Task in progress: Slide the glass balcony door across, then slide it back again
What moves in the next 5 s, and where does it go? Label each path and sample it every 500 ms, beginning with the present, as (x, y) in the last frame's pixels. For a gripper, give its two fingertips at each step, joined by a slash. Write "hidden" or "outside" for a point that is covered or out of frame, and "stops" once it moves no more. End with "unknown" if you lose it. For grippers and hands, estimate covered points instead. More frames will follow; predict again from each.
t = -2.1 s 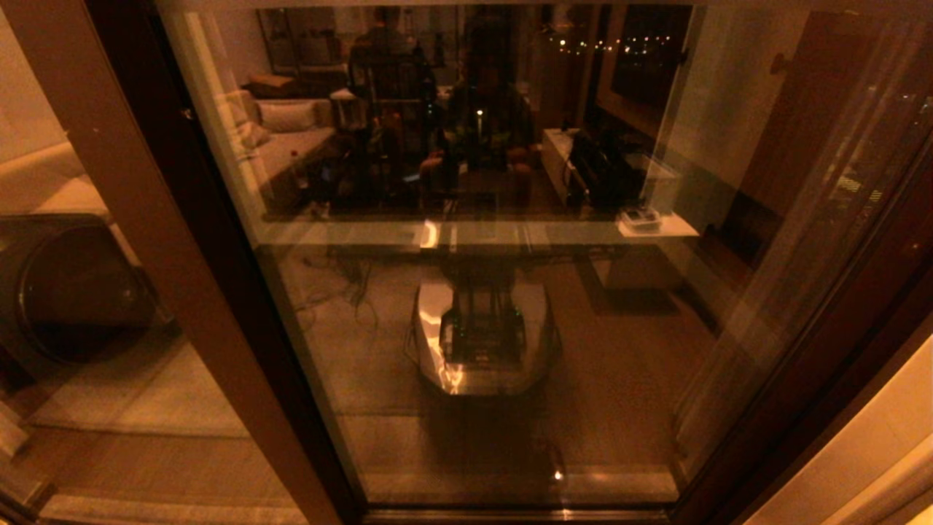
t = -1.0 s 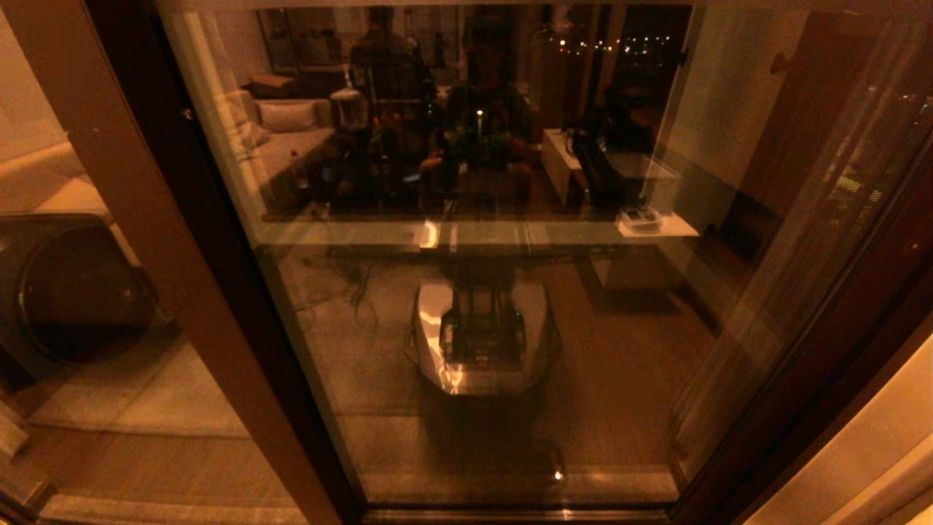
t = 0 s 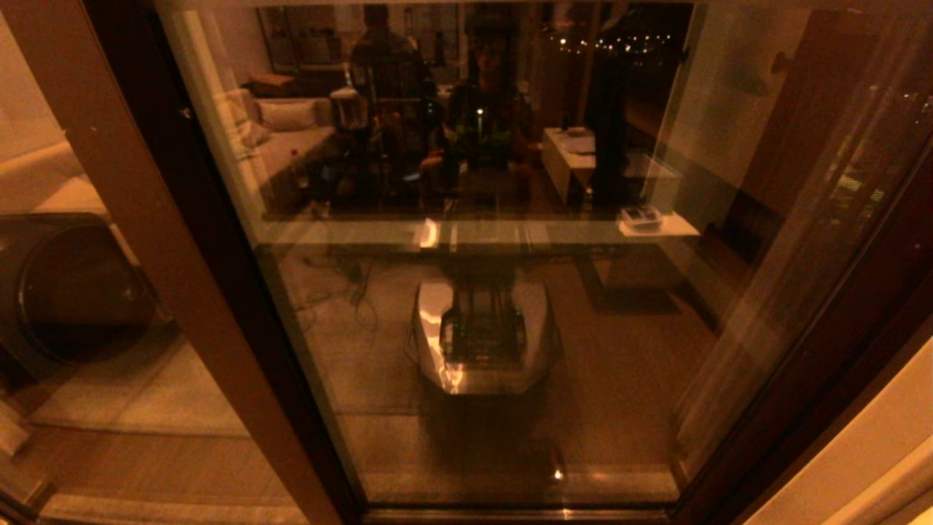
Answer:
robot's right gripper: outside outside outside outside outside outside outside (922, 177)/(924, 177) (919, 177)/(921, 177) (911, 179)/(913, 179) (902, 178)/(904, 178)

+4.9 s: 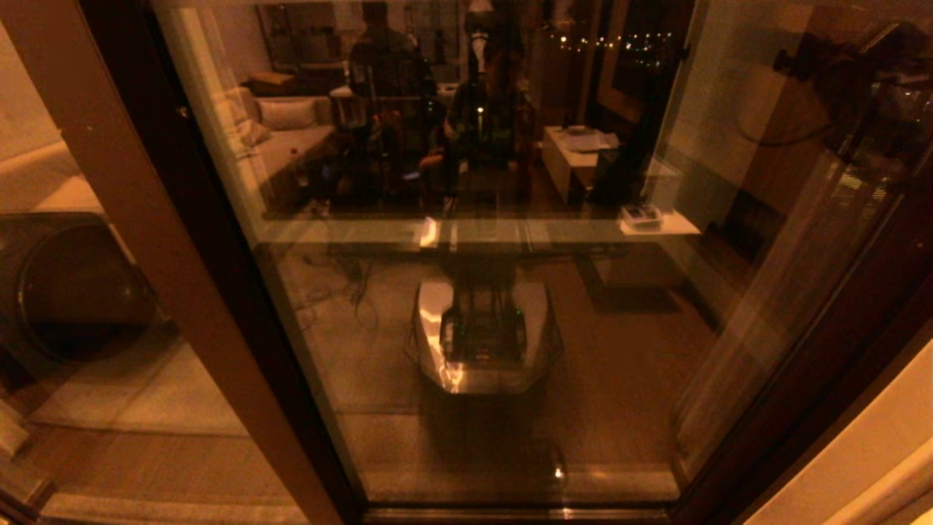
robot's right gripper: (903, 178)/(905, 178) (894, 180)/(897, 180) (887, 182)/(889, 182) (883, 182)/(885, 182) (895, 180)/(897, 180) (910, 174)/(913, 174) (900, 177)/(903, 177) (890, 174)/(892, 174) (883, 174)/(885, 174) (876, 175)/(879, 175) (873, 176)/(875, 176)

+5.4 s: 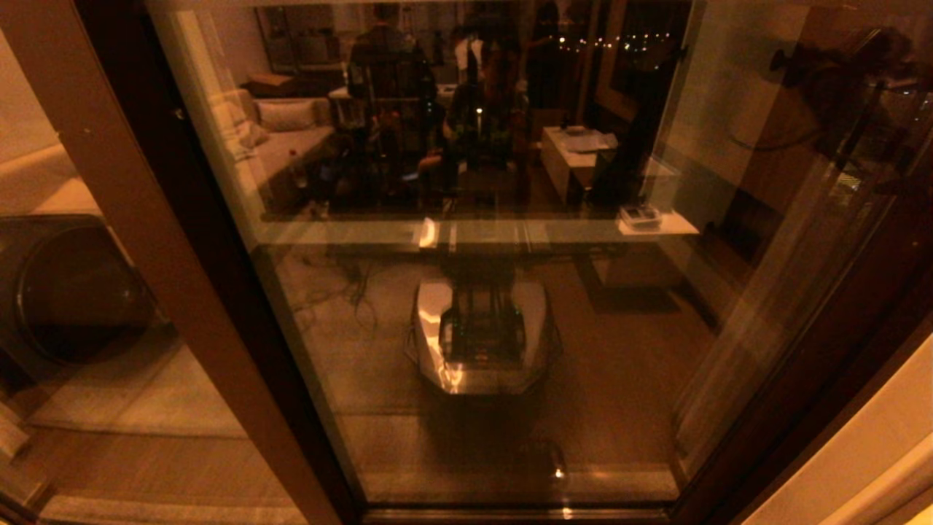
sliding glass door: (539, 241) (530, 241) (522, 241) stops
robot's right gripper: (866, 180)/(869, 180) (864, 181)/(866, 181) (857, 183)/(858, 184) (849, 184)/(851, 185) (851, 181)/(853, 181) (909, 161)/(911, 161) outside outside outside outside outside

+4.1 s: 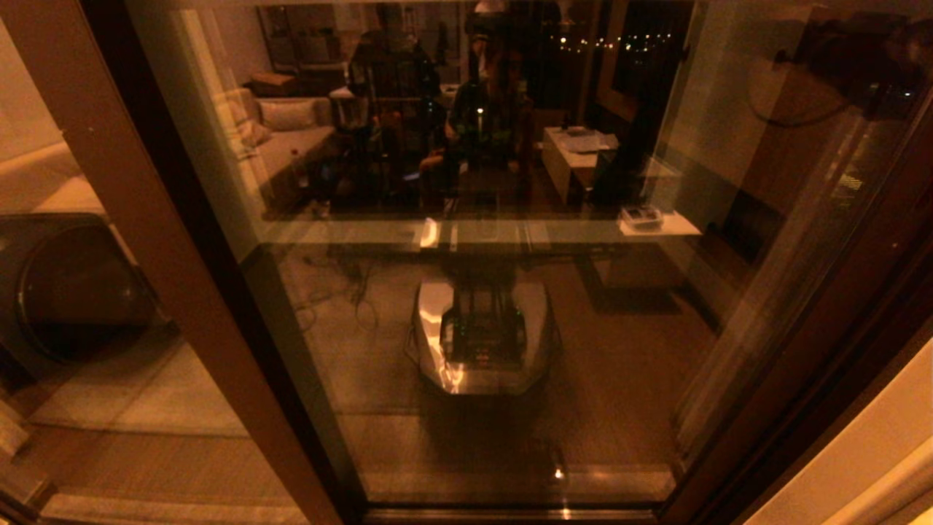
sliding glass door: (516, 241) (516, 241) (516, 241) (515, 241) (514, 241) (512, 241) (501, 241) (491, 241) (477, 241) (462, 241) (450, 241)
robot's right gripper: outside outside outside (921, 144)/(923, 144) (911, 146)/(914, 146) (903, 146)/(906, 147) (894, 148)/(897, 148) (875, 152)/(878, 152) (857, 155)/(860, 155) (833, 160)/(835, 160) (806, 170)/(809, 170)

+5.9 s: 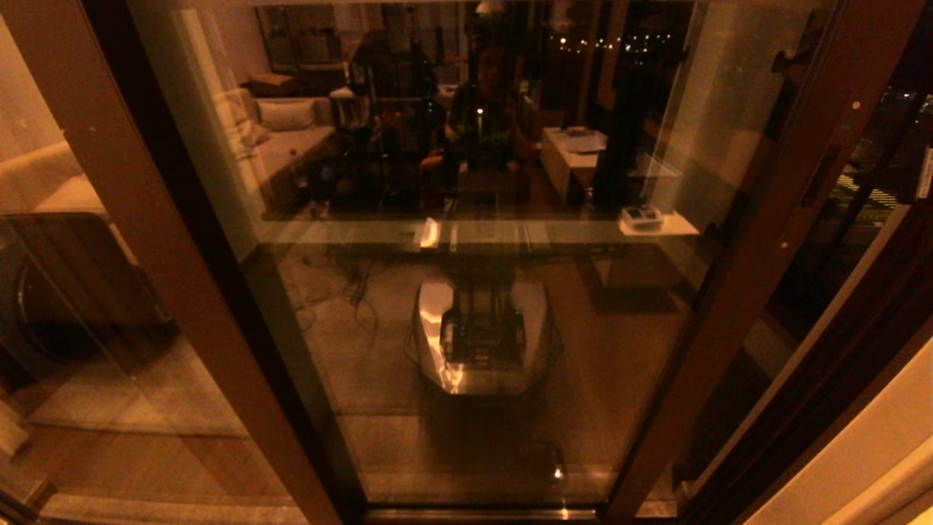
sliding glass door: (437, 241) (437, 241) (437, 241) (437, 241) (432, 241) (414, 241) (388, 242) (376, 243) (369, 244) stops
robot's right gripper: (839, 162)/(841, 162) (896, 144)/(898, 145) (809, 134)/(811, 134) (790, 125)/(792, 125) (773, 129)/(775, 129) (746, 130)/(749, 130) (724, 128)/(726, 128) (702, 132)/(704, 132) (689, 129)/(691, 129) (700, 130)/(702, 130) (693, 124)/(695, 124)

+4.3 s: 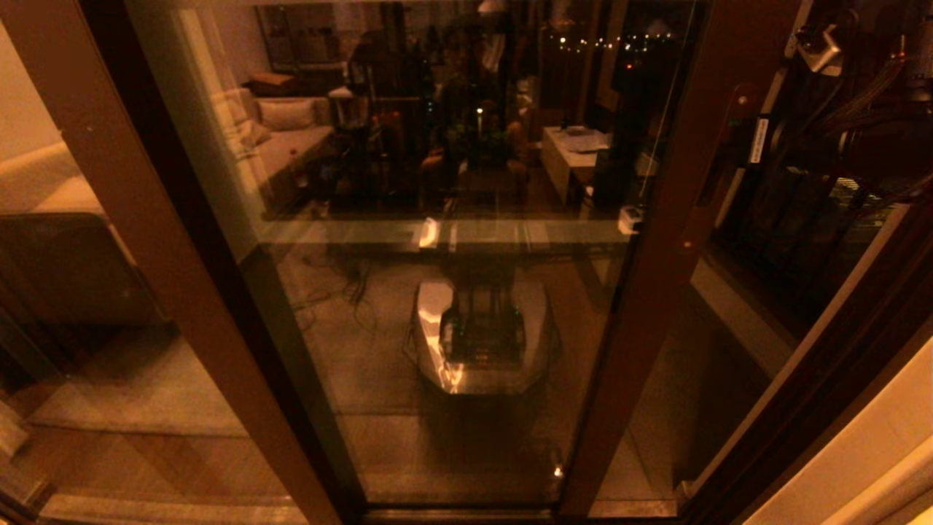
sliding glass door: (369, 244) (364, 244) (359, 245) (353, 245) (341, 245) (329, 246) (317, 246) (308, 247) (298, 248) (288, 249) (283, 249)
robot's right gripper: (696, 132)/(698, 133) (697, 125)/(699, 125) (685, 124)/(687, 124) (669, 126)/(671, 126) (649, 130)/(652, 130) (627, 136)/(629, 136) (604, 143)/(606, 143) (585, 148)/(587, 148) (563, 159)/(565, 158) (573, 161)/(576, 161) (740, 182)/(743, 181)

